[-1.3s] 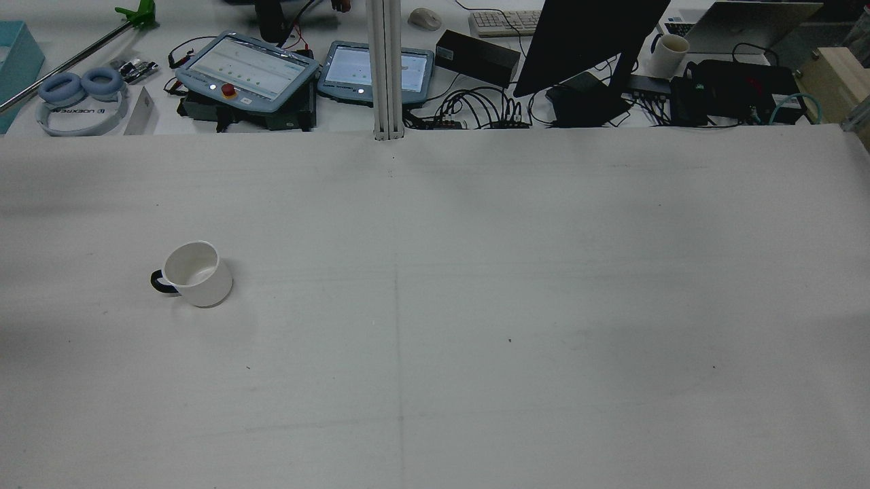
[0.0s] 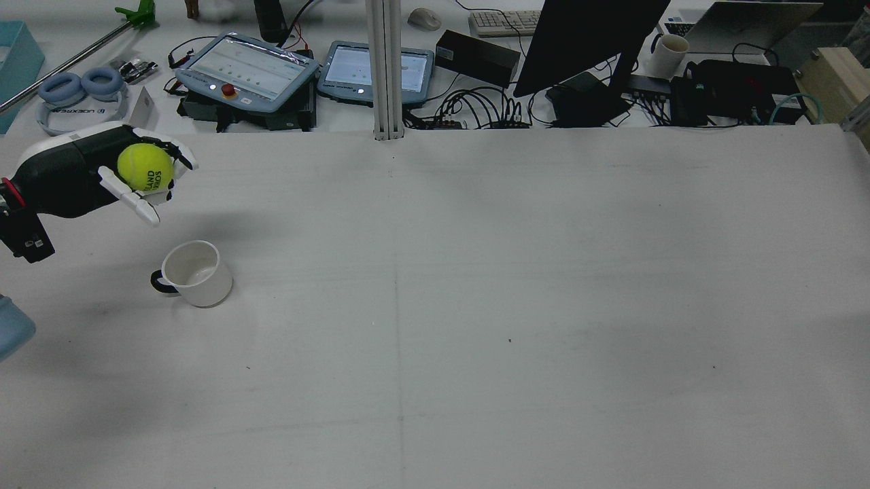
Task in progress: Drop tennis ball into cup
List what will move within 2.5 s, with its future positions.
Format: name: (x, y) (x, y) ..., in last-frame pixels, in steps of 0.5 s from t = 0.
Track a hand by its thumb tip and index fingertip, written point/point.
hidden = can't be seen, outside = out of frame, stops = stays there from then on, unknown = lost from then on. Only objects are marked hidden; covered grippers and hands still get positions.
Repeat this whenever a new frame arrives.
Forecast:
yellow tennis ball: (145, 167) (166, 191) (150, 204) (161, 210) (177, 235) (193, 261)
robot hand: (156, 221)/(194, 166) (164, 235)/(226, 181) (141, 231)/(213, 158) (145, 231)/(208, 152) outside outside

